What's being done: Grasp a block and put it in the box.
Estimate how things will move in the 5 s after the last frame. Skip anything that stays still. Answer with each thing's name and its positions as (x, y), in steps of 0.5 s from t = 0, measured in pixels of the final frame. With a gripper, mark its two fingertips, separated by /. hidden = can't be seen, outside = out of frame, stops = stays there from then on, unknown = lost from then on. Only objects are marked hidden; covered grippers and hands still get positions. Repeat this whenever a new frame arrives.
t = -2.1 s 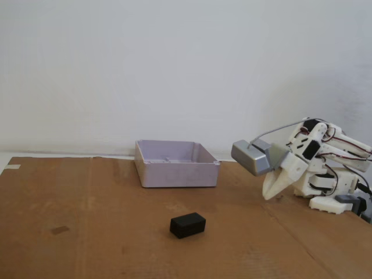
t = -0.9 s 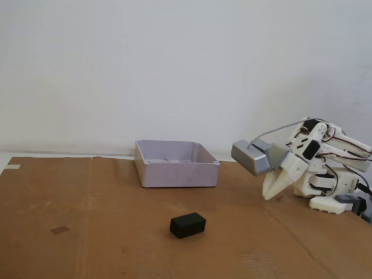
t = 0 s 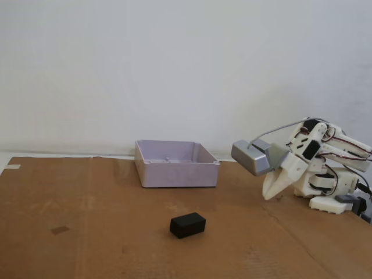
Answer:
gripper: (265, 199)/(265, 199) (265, 199)/(265, 199) (256, 193)/(256, 193) (245, 187)/(245, 187) (243, 191)/(243, 191) (233, 185)/(233, 185) (225, 184)/(225, 184) (215, 191)/(215, 191) (200, 190)/(200, 190) (194, 200)/(194, 200) (194, 209)/(194, 209)

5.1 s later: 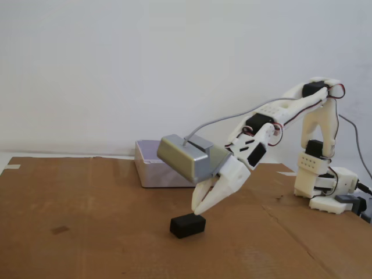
gripper: (194, 209)/(194, 209) (191, 207)/(191, 207) (188, 205)/(186, 203) (187, 205)/(165, 182) (193, 203)/(171, 180) (199, 202)/(175, 182) (200, 204)/(176, 184) (205, 218)/(179, 202) (207, 226)/(180, 214) (201, 231)/(173, 218) (195, 231)/(167, 219)

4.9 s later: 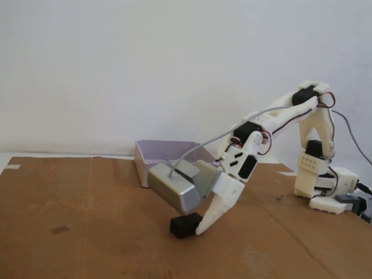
black block: (188, 225) (186, 225) (186, 225) (186, 225) (185, 224) (184, 223) (184, 223) (184, 221) (184, 217) (177, 191) (171, 165)
gripper: (195, 230)/(168, 217) (194, 231)/(165, 218) (192, 232)/(164, 220) (192, 232)/(164, 220) (191, 234)/(176, 228) (189, 232)/(179, 228) (189, 232)/(179, 228) (189, 232)/(179, 228) (187, 223)/(177, 218) (185, 204)/(175, 196) (175, 169)/(166, 159)

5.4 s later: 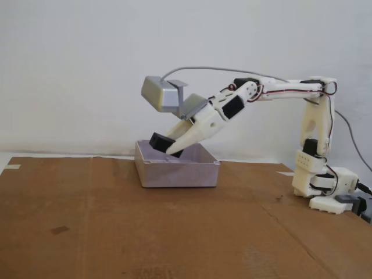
black block: (166, 145) (161, 124) (163, 115) (170, 121) (177, 136) (180, 144) (179, 152) (177, 158) (176, 163) (173, 165) (173, 165)
gripper: (165, 151)/(158, 141) (159, 130)/(153, 119) (161, 121)/(156, 111) (168, 123)/(164, 114) (177, 146)/(171, 138) (178, 148)/(172, 140) (178, 159)/(171, 152) (176, 165)/(169, 158) (177, 171)/(170, 165) (172, 171)/(165, 164) (172, 170)/(165, 164)

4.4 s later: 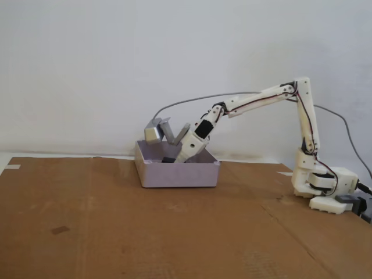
gripper: (172, 171)/(165, 164) (172, 170)/(165, 163) (172, 170)/(165, 163) (172, 170)/(162, 160) (169, 166)/(159, 156) (161, 152)/(152, 141) (151, 130)/(144, 117) (148, 123)/(142, 109) (150, 105)/(145, 91) (159, 107)/(159, 107) (158, 108)/(158, 108)

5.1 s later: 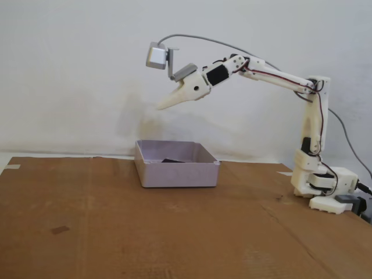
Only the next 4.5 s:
gripper: (158, 108)/(158, 108) (159, 111)/(159, 111) (181, 121)/(181, 121) (203, 128)/(203, 128) (220, 141)/(220, 141) (230, 146)/(230, 146) (235, 150)/(235, 150) (237, 157)/(237, 157) (238, 163)/(238, 163) (238, 170)/(238, 170)

